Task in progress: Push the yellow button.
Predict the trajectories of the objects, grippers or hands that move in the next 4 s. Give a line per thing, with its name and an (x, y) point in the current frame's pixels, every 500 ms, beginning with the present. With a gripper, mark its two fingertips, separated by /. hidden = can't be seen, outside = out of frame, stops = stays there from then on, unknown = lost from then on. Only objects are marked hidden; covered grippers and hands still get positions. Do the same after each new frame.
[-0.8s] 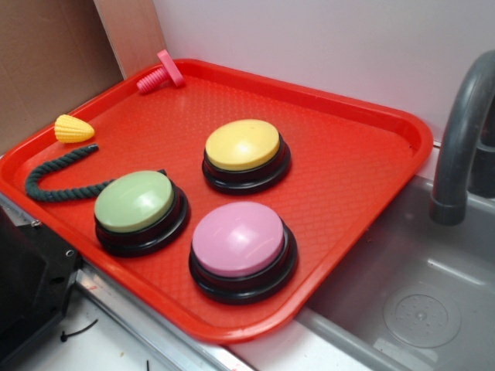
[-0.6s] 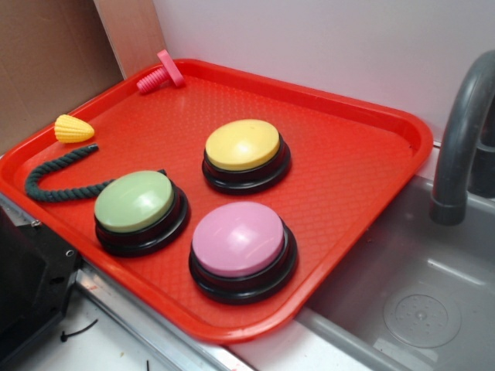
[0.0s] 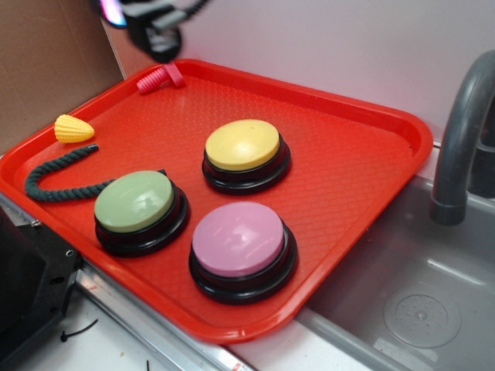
robot's right gripper: (144, 35)/(180, 59) (254, 96)/(291, 127) (221, 140)/(251, 171) (229, 136)/(257, 168) (215, 107)/(244, 138) (209, 88)/(239, 117) (195, 74)/(226, 102) (180, 51)/(211, 78) (162, 33)/(195, 61)

